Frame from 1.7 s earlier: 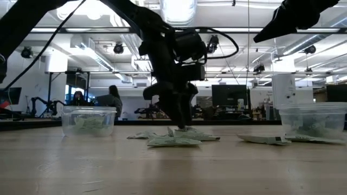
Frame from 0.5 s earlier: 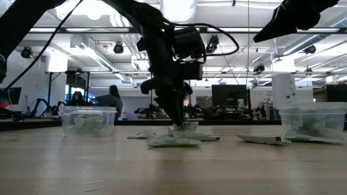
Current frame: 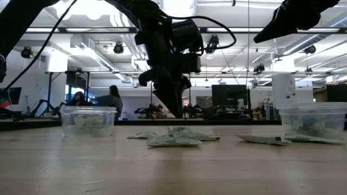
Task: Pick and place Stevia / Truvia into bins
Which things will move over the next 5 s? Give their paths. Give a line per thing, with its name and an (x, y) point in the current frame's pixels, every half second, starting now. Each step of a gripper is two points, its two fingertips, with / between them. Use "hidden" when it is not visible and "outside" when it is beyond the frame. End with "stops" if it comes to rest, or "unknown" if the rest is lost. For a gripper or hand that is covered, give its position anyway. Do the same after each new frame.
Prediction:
small green sweetener packet: (183, 131) (183, 131) (183, 131) (183, 130) (184, 130) (185, 124) (167, 105) (140, 93) (110, 98) (95, 110) (93, 117)
robot's left gripper: (179, 117)/(178, 117) (183, 120)/(176, 122) (182, 128)/(175, 132) (180, 130)/(174, 133) (176, 132)/(173, 133) (176, 130)/(176, 130) (162, 109)/(162, 109) (131, 92)/(131, 92) (96, 101)/(95, 101) (82, 111)/(79, 111) (85, 102)/(77, 102)
robot's right gripper: (255, 42)/(254, 40) (255, 42)/(254, 40) (254, 41)/(254, 40) (254, 41)/(254, 40) (254, 40)/(254, 39) (254, 40)/(254, 40) (254, 40)/(254, 40) (254, 40)/(254, 39) (254, 40)/(254, 39) (253, 39)/(253, 38) (249, 29)/(247, 31)

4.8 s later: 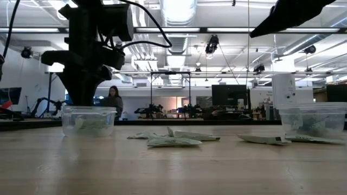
long green sweetener packet: (264, 140) (264, 140) (264, 140) (263, 140) (263, 140) (263, 140) (271, 128) (283, 109) (296, 89) (307, 92) (318, 109)
robot's left gripper: (87, 108)/(81, 109) (110, 75)/(104, 72) (136, 56)/(133, 56) (132, 60)/(128, 60) (128, 58)/(124, 59) (124, 62)/(120, 63) stops
robot's right gripper: (251, 36)/(251, 36) (247, 35)/(242, 38) (246, 66)/(241, 71) (235, 90)/(234, 96) (250, 123)/(247, 122) (256, 142)/(253, 138) (257, 143)/(255, 141) (256, 118)/(256, 118) (278, 88)/(278, 88) (309, 96)/(309, 96) (315, 102)/(314, 100)

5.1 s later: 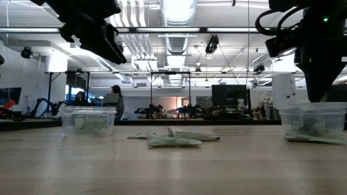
small bent green sweetener packet: (162, 134) (162, 134) (162, 134) (162, 134) (162, 134) (162, 134) (163, 129) (149, 109) (111, 90) (83, 107) (86, 115)
robot's left gripper: (125, 62)/(121, 63) (137, 66)/(130, 66) (153, 108)/(140, 109) (165, 114)/(154, 115) (172, 126)/(161, 128) (173, 135)/(162, 137) (169, 133)/(168, 133) (159, 103)/(159, 103) (115, 87)/(115, 87) (92, 104)/(91, 105) (110, 89)/(104, 89)
robot's right gripper: (314, 101)/(312, 100) (275, 67)/(272, 67) (274, 78)/(270, 77) (286, 88)/(282, 87) (286, 85)/(282, 84) (285, 85)/(282, 84) (285, 85)/(283, 84) (282, 84)/(280, 83) (281, 84)/(279, 83) (267, 72)/(264, 72) (282, 74)/(277, 76)

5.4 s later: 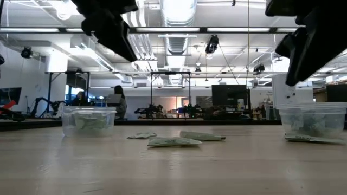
long green sweetener packet: (314, 139) (314, 139) (314, 139) (313, 139) (313, 139) (312, 139) (310, 138) (305, 137) (300, 136) (301, 127) (305, 108)
robot's left gripper: (135, 61)/(133, 62) (133, 52)/(131, 53) (132, 51)/(130, 53) (131, 53)/(129, 55) stops
robot's right gripper: (297, 79)/(289, 83) (298, 123)/(289, 121) (299, 132)/(290, 129) (302, 136)/(294, 132) (305, 137)/(295, 134) (299, 137)/(291, 134) (299, 137)/(291, 135) (296, 136)/(292, 135) (292, 135)/(292, 135) (288, 130)/(288, 130) (287, 104)/(287, 104)

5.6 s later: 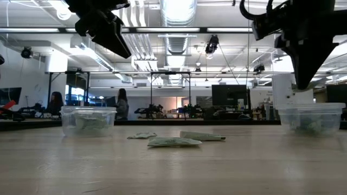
long green sweetener packet: (309, 86) (318, 100) (321, 103) stops
long green sweetener packet: (202, 136) (202, 136) (202, 136) (202, 136) (202, 136) (202, 136) (203, 136) (210, 134) (229, 122) (267, 90) (299, 102)
robot's left gripper: (130, 55)/(128, 57) (130, 55)/(128, 56) (131, 55)/(128, 55) (132, 64)/(126, 63) (123, 59)/(117, 57) (119, 56)/(114, 54) stops
robot's right gripper: (301, 86)/(301, 86) (307, 101)/(306, 100) (293, 83)/(291, 82) (243, 75)/(238, 76) (215, 119)/(210, 116) (204, 132)/(200, 129) (204, 143)/(201, 139) (209, 135)/(209, 135) (224, 122)/(224, 122) (265, 92)/(265, 92) (299, 100)/(299, 100)

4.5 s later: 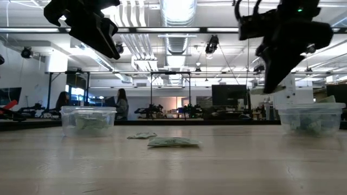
long green sweetener packet: (321, 103) (321, 103) (322, 111) stops
long green sweetener packet: (267, 90) (299, 102) (303, 105) stops
robot's left gripper: (118, 58)/(113, 57) (119, 58)/(114, 57) (119, 57)/(115, 56) (119, 57)/(115, 56) (135, 59)/(129, 56) (160, 93)/(152, 93) (175, 116)/(168, 117) (175, 133)/(168, 136) (172, 142)/(166, 146) (168, 144)/(165, 146) (160, 120)/(159, 120)
robot's right gripper: (265, 92)/(265, 92) (299, 100)/(299, 100) (304, 104)/(303, 103) (307, 93)/(305, 93) (276, 46)/(271, 53) (268, 48)/(262, 52) (275, 57)/(271, 59) stops

